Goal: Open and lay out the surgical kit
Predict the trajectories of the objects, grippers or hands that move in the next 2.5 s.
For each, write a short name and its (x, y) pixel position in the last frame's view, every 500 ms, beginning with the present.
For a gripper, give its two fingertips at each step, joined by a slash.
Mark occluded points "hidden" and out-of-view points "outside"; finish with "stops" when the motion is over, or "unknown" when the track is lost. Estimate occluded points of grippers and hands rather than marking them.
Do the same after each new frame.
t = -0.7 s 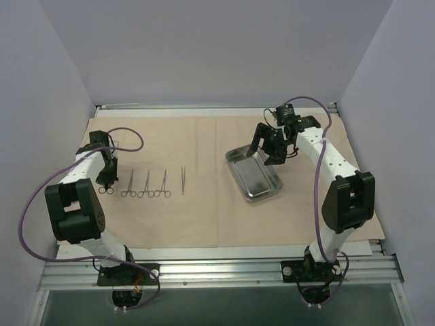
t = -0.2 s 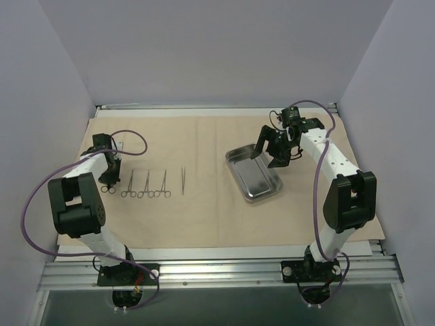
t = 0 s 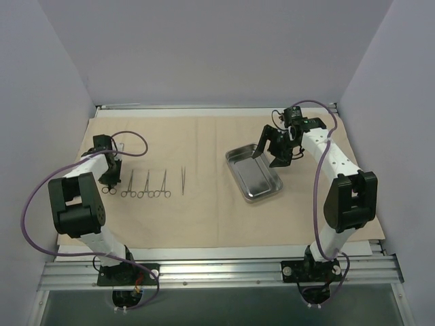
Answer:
robot's left gripper: (112, 186)/(113, 186) (114, 186)/(116, 186) (113, 186)/(116, 186) (112, 186)/(116, 186) (105, 180)/(112, 179) (118, 149)/(139, 142)

